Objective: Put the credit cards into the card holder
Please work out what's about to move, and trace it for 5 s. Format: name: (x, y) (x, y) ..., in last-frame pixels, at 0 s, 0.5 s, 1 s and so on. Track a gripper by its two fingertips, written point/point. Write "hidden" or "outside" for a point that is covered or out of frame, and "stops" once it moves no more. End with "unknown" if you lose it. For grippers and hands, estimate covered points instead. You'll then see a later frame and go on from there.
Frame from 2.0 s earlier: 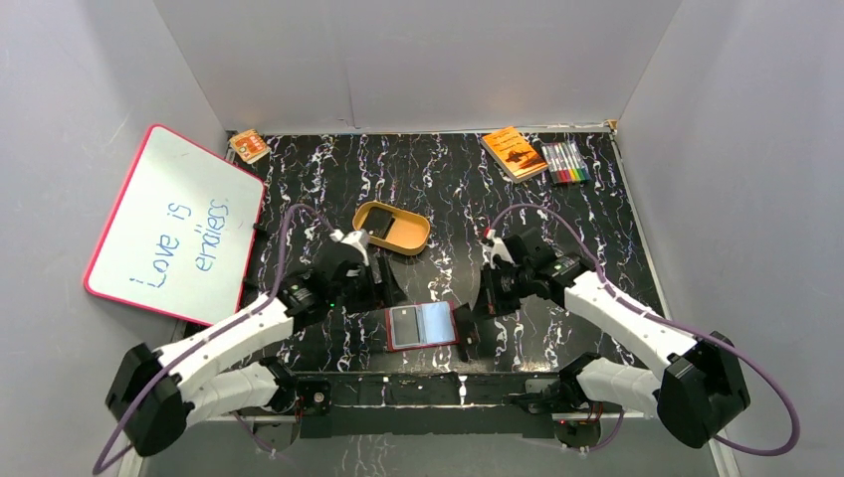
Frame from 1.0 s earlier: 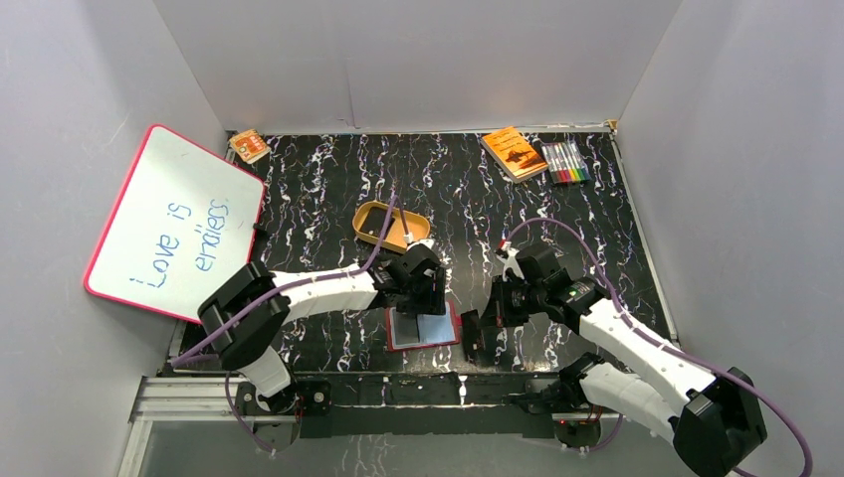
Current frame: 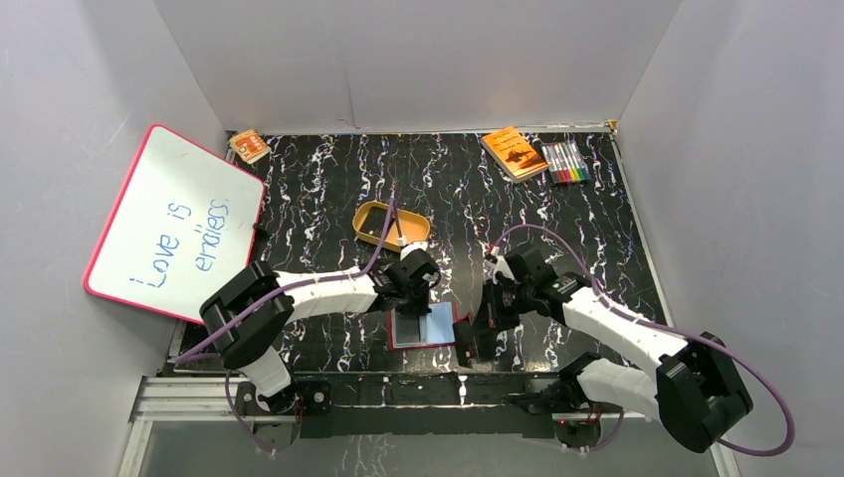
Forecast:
black credit card: (464, 341) (460, 343) (449, 342) (438, 341) (426, 340) (425, 331) (426, 321) stops
robot's left gripper: (424, 311)/(426, 311) (424, 311)/(426, 311) (416, 306)/(429, 307) (405, 291)/(423, 290) (378, 308)/(401, 305) (377, 315)/(398, 313) (363, 321)/(382, 318) (359, 327)/(376, 323) stops
robot's right gripper: (470, 332)/(470, 332) (466, 332)/(466, 332) (458, 329)/(458, 329) (447, 333)/(447, 333) (431, 331)/(431, 331) (428, 329)/(428, 329) (433, 315)/(433, 315) (432, 312)/(432, 312) stops

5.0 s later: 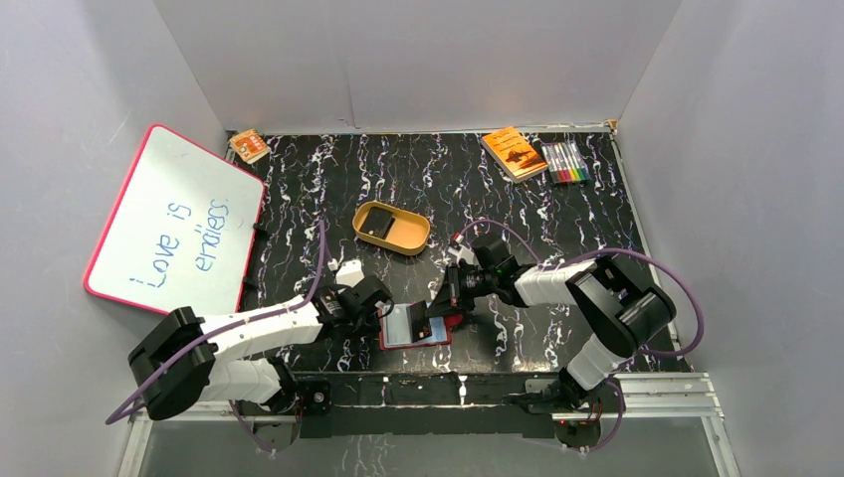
black credit card: (419, 321) (418, 321) (411, 325) (406, 327) (404, 327) (400, 327) stops

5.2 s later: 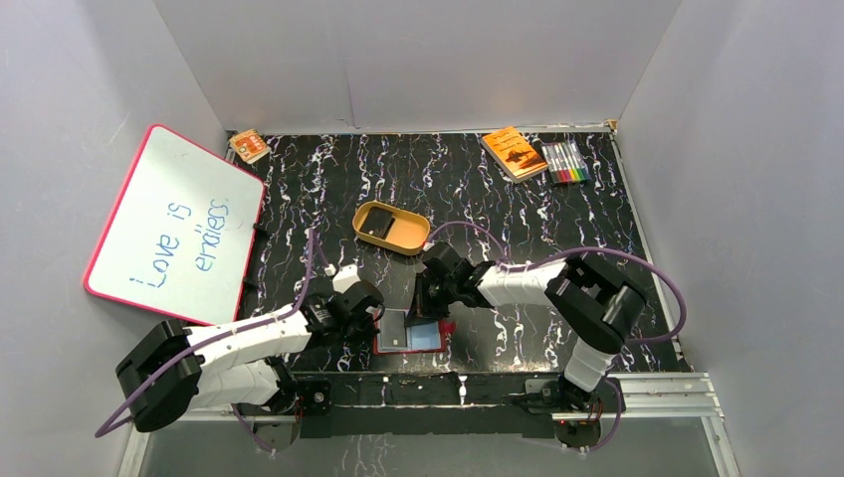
black credit card: (377, 223) (377, 223) (377, 223) (377, 223) (377, 223) (377, 223) (377, 223) (378, 223) (379, 223) (387, 220) (402, 218)
robot's left gripper: (371, 330)/(375, 329) (350, 312)/(359, 309) (328, 305)/(346, 299) (326, 307)/(344, 301) (325, 308)/(344, 302) (326, 308)/(344, 302) (326, 309)/(345, 303) (326, 309)/(345, 303) (323, 306)/(341, 300) (318, 301)/(336, 294) (313, 292)/(332, 284)
robot's right gripper: (406, 324)/(406, 324) (403, 274)/(419, 274) (395, 219)/(418, 229) (381, 212)/(397, 222) (379, 220)/(391, 227) (383, 223)/(387, 225) (388, 226)/(390, 228) (391, 224)/(392, 225) (390, 220)/(390, 220) (402, 222)/(402, 222) (410, 216)/(410, 216)

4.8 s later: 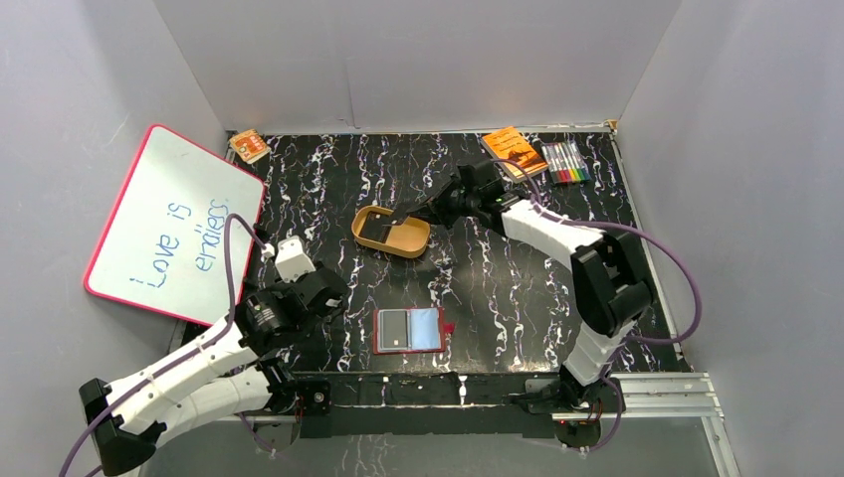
black credit card: (400, 215) (406, 226) (421, 245) (440, 265) (446, 274) (447, 275) (447, 275) (446, 275) (436, 262) (418, 237) (406, 221)
robot's left gripper: (315, 294)/(333, 287) (314, 287)/(333, 279) (345, 265)/(370, 255) (396, 254)/(410, 256) (416, 261)/(423, 270) (422, 265)/(430, 274) (424, 266)/(431, 275) (436, 268)/(441, 275) (432, 260)/(433, 260) (406, 222)/(407, 222) (395, 218)/(396, 218)
robot's right gripper: (409, 213)/(409, 213) (413, 224)/(413, 224) (436, 242)/(436, 242) (451, 261)/(451, 261) (456, 266)/(456, 266) (457, 268)/(457, 268) (457, 267)/(457, 267) (456, 268)/(456, 268) (448, 257)/(448, 257) (421, 220)/(421, 220) (409, 216)/(409, 216)

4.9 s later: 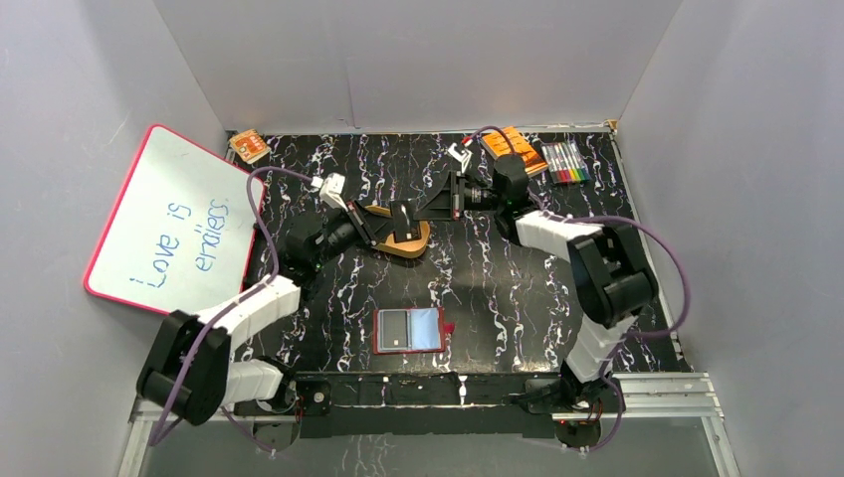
black credit card: (406, 221) (402, 221) (407, 229) (412, 222) (423, 219) (436, 232) (455, 304) (465, 333) (473, 332) (469, 336) (456, 346)
black credit card: (402, 221) (398, 221) (377, 215) (371, 203) (377, 217) (400, 235) (406, 237) stops
robot's left gripper: (398, 219)/(400, 218) (391, 217)/(392, 217) (372, 212)/(374, 212) (368, 199)/(369, 199) (379, 217)/(381, 217) (356, 221)/(380, 210) (390, 288)/(421, 288) (411, 314)/(440, 319) (414, 320)/(435, 325) (416, 321)/(421, 322) (417, 321)/(419, 321)
robot's right gripper: (413, 216)/(413, 216) (409, 217)/(409, 217) (415, 224)/(415, 224) (419, 216)/(419, 216) (433, 209)/(433, 209) (447, 227)/(447, 227) (463, 309)/(463, 309) (476, 322)/(476, 322) (480, 324)/(480, 324) (471, 331)/(471, 331) (459, 339)/(459, 339)

